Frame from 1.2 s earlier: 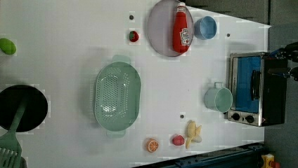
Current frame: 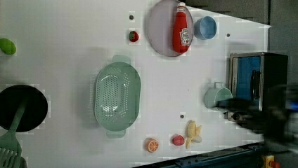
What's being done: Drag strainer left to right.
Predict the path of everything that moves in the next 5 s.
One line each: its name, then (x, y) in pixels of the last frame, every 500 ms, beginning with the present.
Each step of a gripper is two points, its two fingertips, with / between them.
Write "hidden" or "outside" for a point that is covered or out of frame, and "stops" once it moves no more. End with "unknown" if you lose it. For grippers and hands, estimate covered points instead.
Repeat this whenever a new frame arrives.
green oval strainer: (117, 96) (117, 96) (118, 98) (119, 102) (121, 98) (129, 97) (145, 96) (161, 93) (177, 91) (190, 92) (199, 93)
black two-finger gripper: (215, 104)/(230, 120) (152, 104)/(169, 125) (129, 97)/(138, 121) (122, 101)/(127, 123) (126, 93)/(129, 115) (133, 90)/(136, 112) (149, 89)/(150, 110) (164, 86)/(165, 106) (178, 83)/(179, 103) (190, 85)/(192, 104) (197, 86)/(198, 105)

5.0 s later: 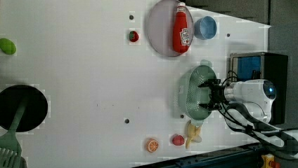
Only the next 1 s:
black two-finger gripper: (198, 86)/(199, 105) (216, 85)/(222, 105) (250, 80)/(258, 103)

